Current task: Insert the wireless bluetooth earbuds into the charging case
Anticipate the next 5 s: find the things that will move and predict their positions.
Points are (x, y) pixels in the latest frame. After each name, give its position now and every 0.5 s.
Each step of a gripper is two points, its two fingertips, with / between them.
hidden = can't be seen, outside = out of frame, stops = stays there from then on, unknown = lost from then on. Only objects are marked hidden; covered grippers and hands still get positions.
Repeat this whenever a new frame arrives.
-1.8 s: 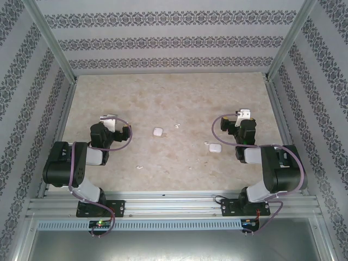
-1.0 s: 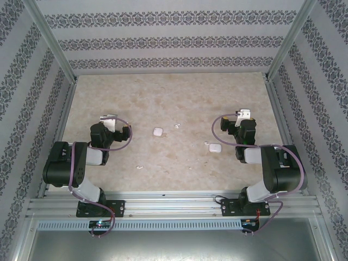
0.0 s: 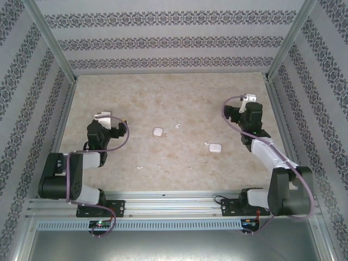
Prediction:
white earbud charging case: (215, 148) (215, 148) (215, 148) (215, 148) (214, 151) (208, 146) (195, 130) (185, 120) (181, 119) (180, 114) (174, 105)
robot's left gripper: (104, 118)/(122, 120) (103, 103)/(121, 102) (129, 122)/(142, 122) (136, 128)/(148, 128) (131, 125)/(145, 125) (135, 123)/(145, 124) (160, 126)/(168, 133) (177, 122)/(184, 131) (180, 116)/(185, 123) (182, 117)/(184, 119) (172, 104)/(173, 105)
robot's right gripper: (228, 106)/(247, 108) (212, 136)/(231, 139) (209, 145)/(226, 146) (208, 147)/(223, 148) (208, 148)/(220, 148) (203, 151)/(214, 151) (187, 122)/(197, 125) (178, 117)/(188, 121) (177, 115)/(186, 119) (177, 112)/(187, 117) (189, 105)/(198, 108)

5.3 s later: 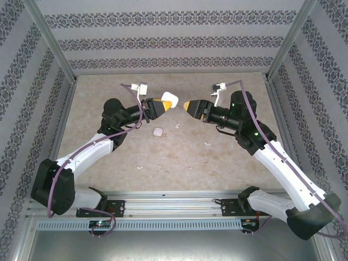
white earbud charging case: (170, 99) (170, 98) (169, 99) (166, 103) (160, 109) (156, 111) (155, 112) (152, 115) (150, 120) (141, 123) (125, 124)
robot's left gripper: (170, 102)/(170, 102) (170, 100)/(170, 101) (170, 99)/(169, 100) (150, 101)/(152, 106) (152, 107)/(153, 115) (155, 113)/(155, 116) (155, 113)/(155, 115) (151, 117)/(151, 119) (149, 123)/(150, 125) (142, 124)/(143, 126) (125, 125)/(127, 125)
robot's right gripper: (185, 105)/(191, 107) (176, 102)/(179, 103) (172, 99)/(173, 99) (173, 102)/(174, 101) (163, 110)/(164, 109) (161, 112)/(162, 110) (159, 113)/(160, 112) (153, 116)/(156, 113) (151, 115)/(158, 113) (155, 112)/(162, 112) (147, 104)/(155, 104)

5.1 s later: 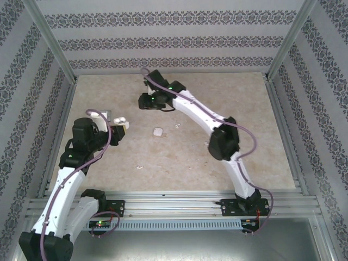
white earbud charging case: (122, 124) (120, 126) (119, 129) (119, 130) (119, 129) (123, 129) (128, 129) (139, 128) (154, 133) (153, 133) (157, 135)
robot's left gripper: (121, 127)/(124, 127) (119, 132)/(122, 132) (119, 132)/(122, 132) (119, 132)/(122, 132) (119, 132)/(122, 132) (120, 132)/(122, 132) (128, 132)/(130, 132) (139, 131)/(141, 132) (153, 136)/(155, 137) (152, 135)/(154, 136) (156, 140)/(157, 142)
robot's right gripper: (142, 105)/(149, 105) (123, 118)/(132, 115) (120, 118)/(129, 116) (121, 123)/(129, 121) (127, 124)/(131, 123) (135, 124)/(137, 124) (152, 128)/(154, 128) (169, 128)/(172, 128) (180, 147)/(185, 148) (179, 145)/(187, 146) (177, 144)/(186, 143)

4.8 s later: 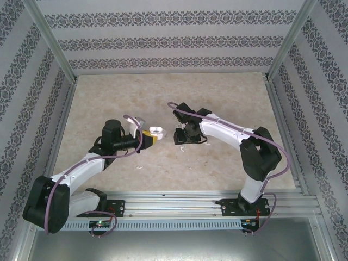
white earbud charging case: (156, 133) (158, 138) (158, 138) (158, 138) (159, 138) (161, 135) (164, 129) (165, 126) stops
robot's left gripper: (155, 136)/(156, 137) (157, 140)/(158, 142) (157, 141)/(158, 143) (157, 141)/(158, 143) (157, 140)/(158, 142) (159, 138)/(159, 140) (163, 131)/(164, 134) (165, 128)/(166, 131) stops
robot's right gripper: (179, 142)/(187, 142) (176, 146)/(184, 145) (178, 148)/(186, 146) (180, 148)/(185, 147) (182, 147)/(185, 147) (186, 128)/(189, 129) (179, 121)/(182, 122) (167, 120)/(170, 121) (163, 120)/(166, 120) (161, 122)/(163, 123) (160, 123)/(165, 124)

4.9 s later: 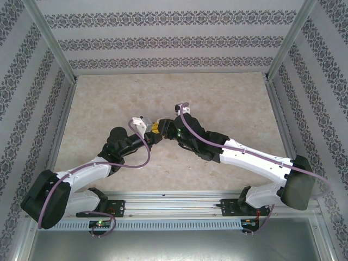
white earbud charging case: (164, 125) (164, 125) (164, 125) (164, 126) (166, 130) (163, 133) (160, 135) stops
white earbud: hidden hidden hidden hidden (170, 130) (167, 133) (163, 135) stops
robot's left gripper: (163, 126)/(165, 129) (163, 127)/(165, 129) (163, 127)/(165, 130) (163, 127)/(165, 130) (165, 133)/(166, 135) (162, 136)/(163, 138) (158, 138)/(160, 140) stops
robot's right gripper: (160, 123)/(164, 124) (159, 124)/(165, 125) (157, 124)/(166, 125) (159, 123)/(170, 124) (181, 123)/(191, 125) (179, 124)/(187, 124) (170, 117)/(176, 117) (173, 122)/(179, 122) (176, 125)/(182, 125) (179, 135)/(185, 135) (172, 129)/(179, 130)

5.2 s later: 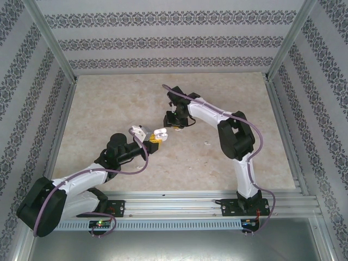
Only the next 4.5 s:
white earbud charging case: (160, 135) (159, 136) (159, 136) (159, 136) (163, 142) (165, 143) stops
white earbud: (164, 135) (163, 136) (163, 136) (163, 136) (167, 142) (169, 143) stops
robot's left gripper: (159, 138)/(161, 140) (157, 139)/(159, 141) (157, 139)/(159, 142) (157, 139)/(159, 142) (160, 144)/(162, 146) (166, 146)/(167, 148) stops
robot's right gripper: (167, 126)/(174, 127) (167, 126)/(174, 127) (168, 131)/(175, 130) (171, 132)/(178, 131) (177, 125)/(185, 125) (176, 129)/(183, 129) (176, 129)/(182, 129) (177, 129)/(181, 129) (179, 128)/(182, 128) (179, 122)/(182, 122)

